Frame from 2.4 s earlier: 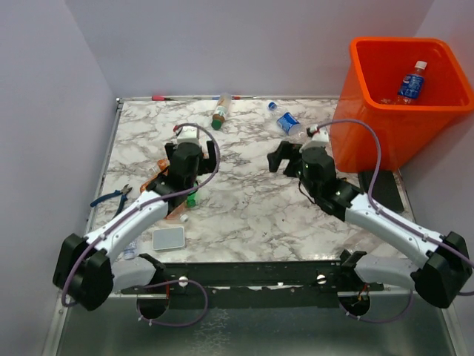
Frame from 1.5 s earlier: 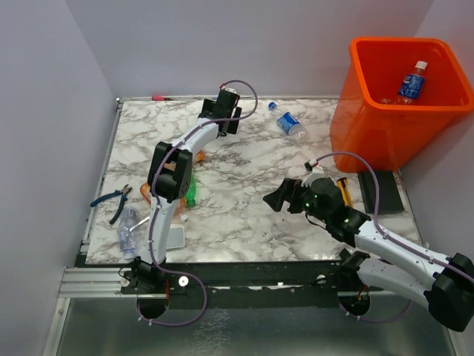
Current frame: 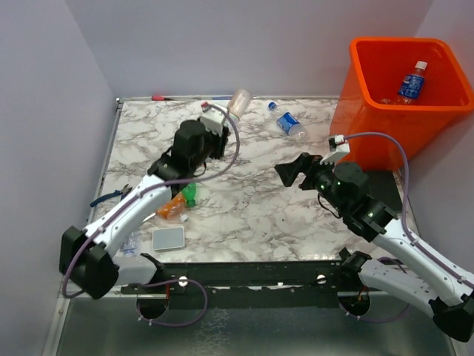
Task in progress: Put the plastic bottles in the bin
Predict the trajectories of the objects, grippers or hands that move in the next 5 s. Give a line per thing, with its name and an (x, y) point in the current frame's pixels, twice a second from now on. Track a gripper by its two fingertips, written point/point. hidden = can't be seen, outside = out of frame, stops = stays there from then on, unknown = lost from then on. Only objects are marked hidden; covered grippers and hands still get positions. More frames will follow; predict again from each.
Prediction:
brown drink bottle with green cap: (237, 106) (249, 186) (248, 205) (250, 195) (265, 176) (287, 165) (281, 165) (275, 168) (262, 165) (258, 181) (258, 188)
robot's left gripper: (216, 134)/(226, 138) (229, 196)/(232, 207) (232, 195)/(232, 205) (232, 193)/(231, 203) (222, 163)/(239, 190) (268, 165)/(276, 173) (279, 164)/(283, 173) (284, 169)/(289, 175) (269, 164)/(277, 171) (261, 169)/(269, 181) (264, 182)/(269, 196)
robot's right gripper: (277, 165)/(299, 165) (269, 170)/(289, 158) (257, 215)/(269, 201) (254, 221)/(259, 214) (276, 185)/(285, 178) (280, 184)/(288, 176) (273, 185)/(280, 176) (267, 192)/(274, 180) (266, 196)/(279, 179) (279, 184)/(295, 167) (255, 172)/(268, 157)

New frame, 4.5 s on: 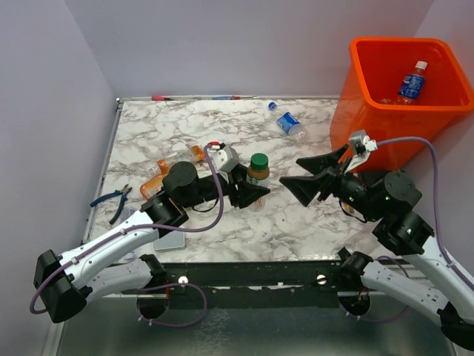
brown drink bottle with green cap: (258, 181) (258, 188) (259, 187) (332, 102) hidden (442, 80) hidden (386, 107) stops
robot's left gripper: (262, 175)/(269, 187) (264, 183)/(270, 196) (263, 178)/(273, 199) (215, 162)/(240, 177) (204, 168)/(230, 176) (203, 168)/(229, 175) (205, 170)/(231, 177) (198, 172)/(225, 177) (166, 178)/(193, 174) (177, 173)/(202, 168) (182, 182)/(200, 177)
robot's right gripper: (280, 177)/(295, 160) (254, 172)/(266, 159) (257, 168)/(263, 162) (379, 54)/(396, 57) (449, 30)/(461, 41) (442, 62)/(452, 71) (423, 44)/(448, 69) (334, 51)/(363, 59) (259, 184)/(279, 186) (258, 198)/(271, 198) (263, 203)/(275, 201)

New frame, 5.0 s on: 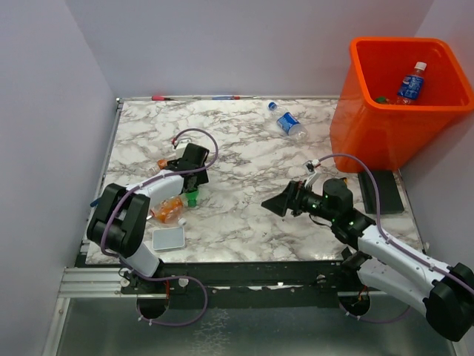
green plastic bottle: (187, 183) (203, 180) (218, 176) (232, 174) (232, 177) (252, 186) (253, 195) (248, 200) (247, 198) (258, 202) (263, 203)
robot's left gripper: (182, 182)/(200, 177) (197, 179)/(208, 173) (228, 174)/(235, 167) (231, 173)/(236, 166) (224, 176)/(236, 165) (206, 145)/(233, 159) (233, 174)/(238, 205) (245, 182)/(244, 211) (244, 186)/(245, 204) (260, 207)/(266, 223) (268, 203)/(275, 217)
robot's right gripper: (263, 203)/(275, 201) (259, 212)/(272, 207) (241, 205)/(256, 198) (236, 194)/(245, 191) (234, 198)/(240, 196) (261, 203)/(267, 199) (272, 217)/(278, 212) (260, 216)/(265, 210) (257, 214)/(267, 202) (279, 184)/(295, 170) (259, 179)/(273, 170)

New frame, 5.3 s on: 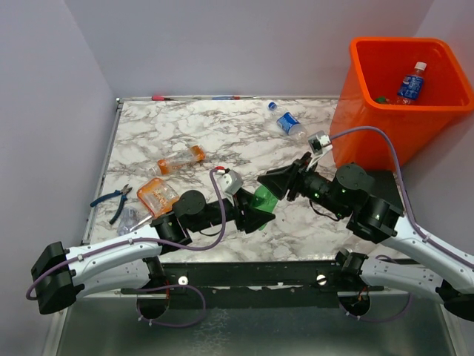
green plastic bottle: (264, 202) (272, 193) (279, 183) (320, 131) (367, 77) (400, 59) (392, 69) (383, 78) (376, 86) stops
robot's left gripper: (268, 202)/(275, 214) (265, 198)/(273, 210) (249, 181)/(266, 201) (188, 170)/(216, 178) (168, 173)/(198, 176) (170, 175)/(200, 177) (184, 176)/(213, 183) (189, 178)/(218, 185) (193, 178)/(221, 187) (193, 179)/(221, 187) (197, 180)/(224, 190)
robot's right gripper: (260, 176)/(267, 171) (259, 177)/(262, 174) (267, 171)/(273, 167) (361, 98)/(372, 97) (381, 28)/(395, 32) (448, 41)/(455, 50) (437, 55)/(443, 62) (415, 36)/(431, 51) (394, 1)/(419, 21) (285, 79)/(314, 77) (255, 136)/(279, 133)

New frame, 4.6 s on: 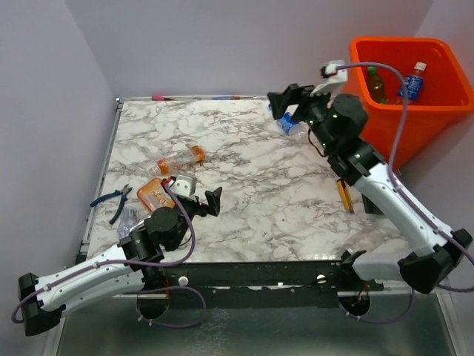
clear bottle with blue cap and label: (287, 122) (287, 122) (286, 121) (283, 122) (279, 123) (261, 129) (249, 151) (267, 160) (263, 163) (258, 166) (245, 157)
robot's left gripper: (193, 179)/(221, 187) (197, 180)/(224, 190) (197, 181)/(225, 191) (197, 180)/(225, 191) (197, 180)/(224, 190) (195, 179)/(223, 189) (194, 172)/(219, 175) (234, 172)/(253, 181) (255, 168)/(271, 179) (265, 173)/(272, 178) (254, 165)/(260, 169)
robot's right gripper: (271, 92)/(299, 89) (259, 132)/(283, 131) (281, 110)/(303, 113) (279, 123)/(300, 126) (279, 135)/(296, 138) (269, 147)/(280, 149) (252, 177)/(260, 174) (266, 186)/(270, 181) (262, 192)/(265, 185) (260, 197)/(263, 189) (259, 197)/(271, 185)

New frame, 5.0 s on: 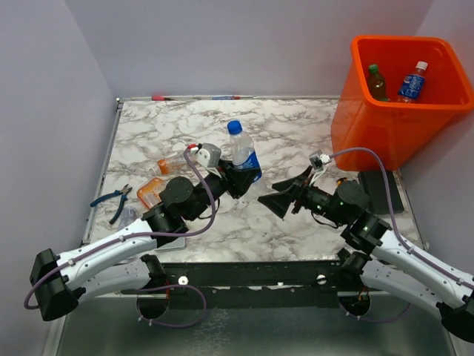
clear bottle with blue cap and label: (244, 156) (239, 179) (238, 183) (239, 181) (239, 184) (290, 124) (282, 142) (264, 178) (255, 192) (250, 190) (249, 188)
robot's left gripper: (252, 163)/(259, 168) (237, 178)/(243, 186) (237, 184)/(243, 192) (239, 186)/(246, 193) (234, 182)/(249, 200) (215, 168)/(240, 187) (218, 165)/(242, 186) (250, 163)/(262, 200) (267, 182)/(272, 214) (264, 197)/(266, 207) (265, 198)/(267, 208)
robot's right gripper: (260, 196)/(272, 185) (283, 159)/(302, 149) (247, 160)/(263, 154) (243, 162)/(254, 159) (246, 162)/(251, 161) (291, 105)/(300, 103) (313, 84)/(323, 80) (266, 163)/(269, 154) (254, 177)/(255, 168) (251, 173)/(255, 161) (252, 178)/(262, 154)

